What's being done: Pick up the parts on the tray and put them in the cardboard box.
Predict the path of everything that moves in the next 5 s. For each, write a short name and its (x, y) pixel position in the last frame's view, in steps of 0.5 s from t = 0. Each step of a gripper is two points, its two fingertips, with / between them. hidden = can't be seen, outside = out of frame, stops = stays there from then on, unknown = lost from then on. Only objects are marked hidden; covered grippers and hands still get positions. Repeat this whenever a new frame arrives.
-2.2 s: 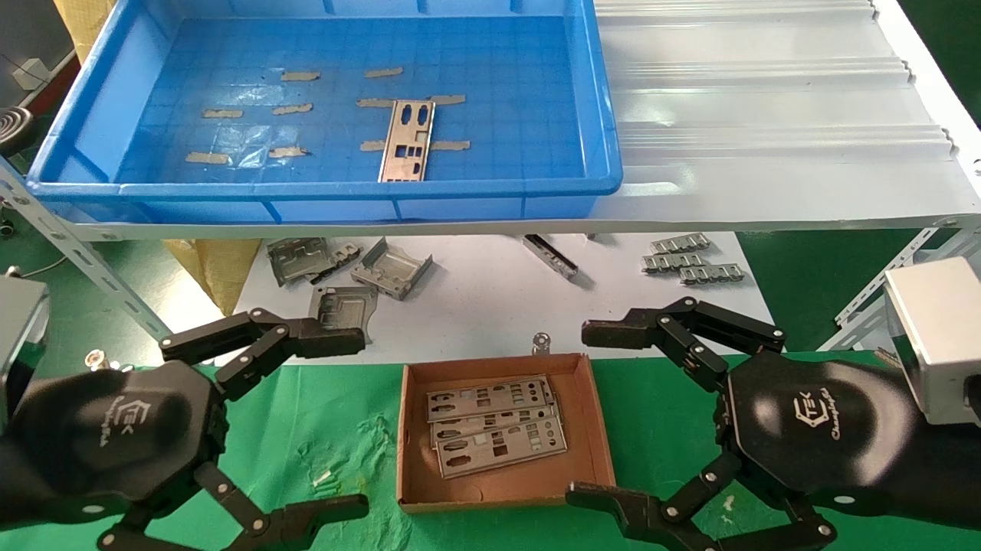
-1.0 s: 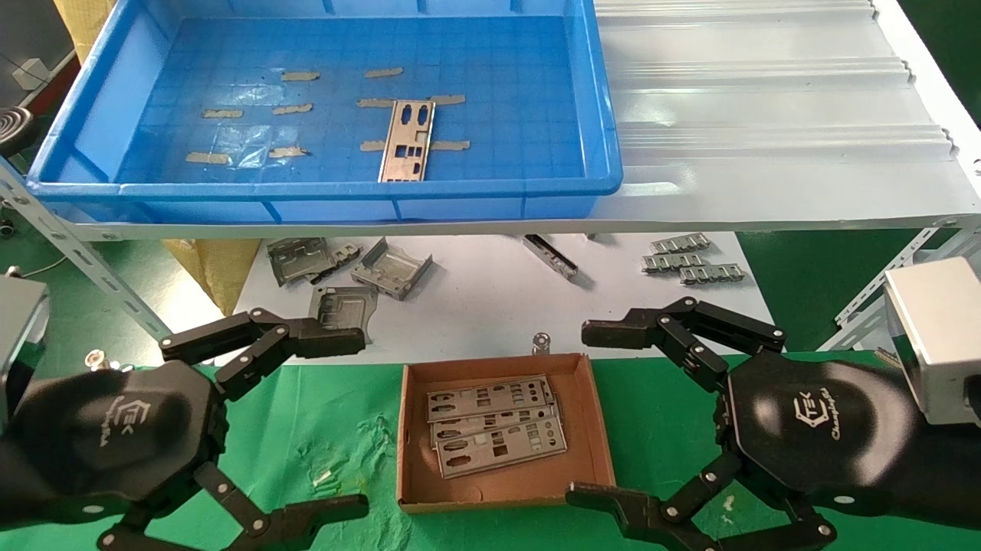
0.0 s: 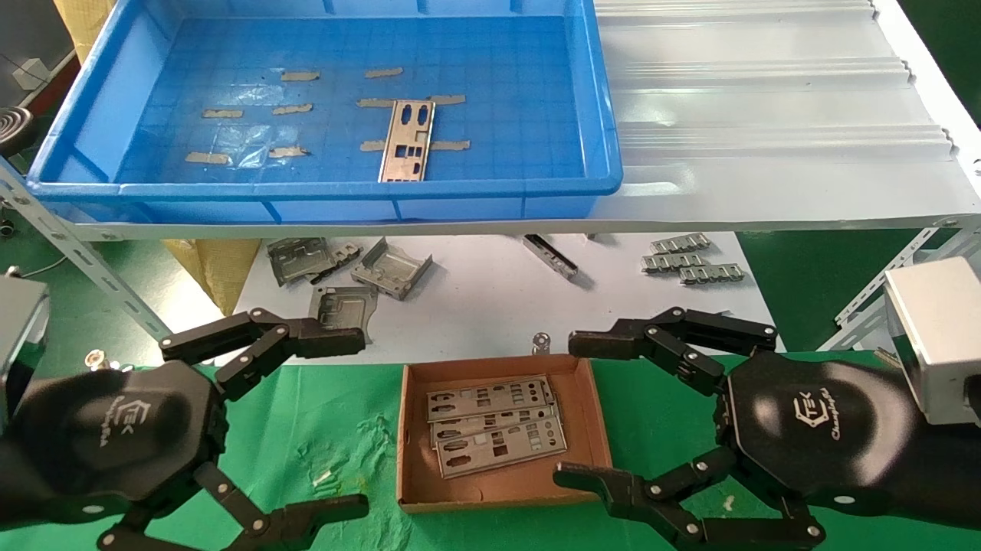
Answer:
robot's left gripper: (346, 482)/(346, 348) (346, 482)/(346, 348) (346, 482)/(346, 348) (346, 482)/(346, 348) (346, 482)/(346, 348) (352, 407)/(341, 291) (364, 195)/(328, 136) (386, 142)/(344, 110) (419, 141)/(374, 116) (429, 138)/(383, 114) (432, 140)/(393, 119)
robot's right gripper: (567, 483)/(574, 344) (552, 446)/(557, 369) (548, 416)/(549, 394) (548, 409)/(548, 401) (548, 409)/(548, 401) (548, 412)/(549, 398) (550, 437)/(554, 376) (563, 477)/(570, 348) (574, 497)/(581, 337) stops

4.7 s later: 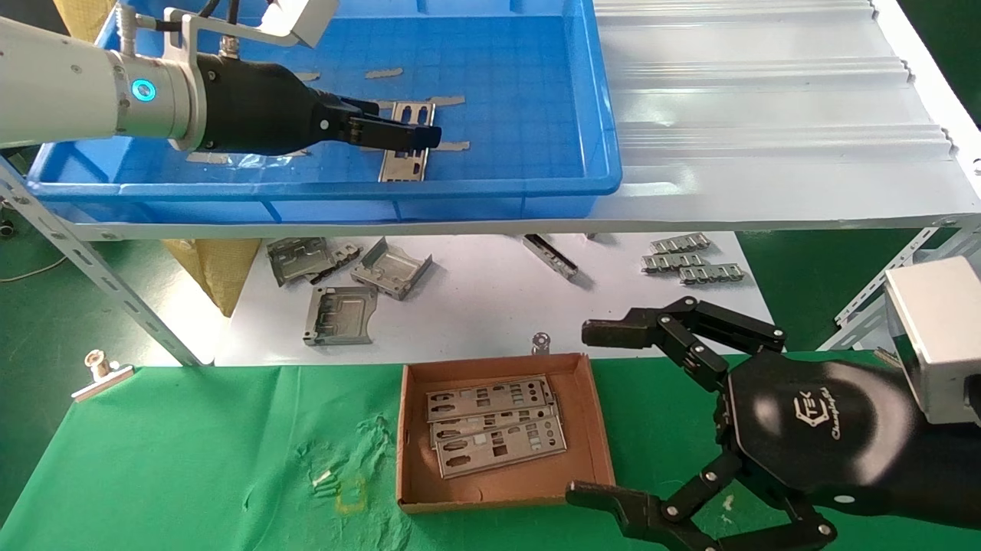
perforated metal plate: (408, 144) (410, 146) (402, 142) (372, 104) (351, 112) (350, 113) (350, 113) (350, 114) (350, 100) (356, 88) (385, 173)
robot's left gripper: (429, 137)/(384, 114) (434, 140)/(400, 122) (421, 118)/(402, 108) (394, 66)/(377, 57) (376, 76)/(358, 67) (374, 86)/(353, 73) (376, 101)/(344, 78) (378, 114)/(345, 89) (374, 101)/(353, 85) (384, 52)/(365, 35) (409, 164)/(398, 133)

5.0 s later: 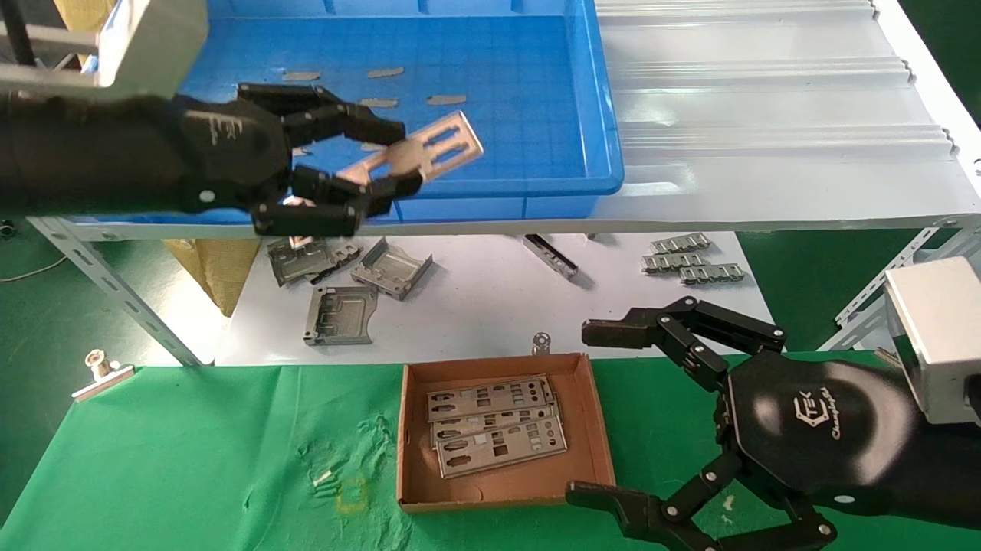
perforated metal plate: (385, 173) (385, 364) (490, 403) stops
robot's left gripper: (409, 164)/(398, 133) (428, 348)/(427, 312) (503, 408)/(502, 379) (512, 413)/(512, 386) (511, 427)/(509, 385) (497, 452)/(491, 378) (478, 440)/(469, 356) (442, 415)/(429, 329) (403, 412)/(390, 317) (365, 444)/(358, 328) (342, 495)/(344, 355)

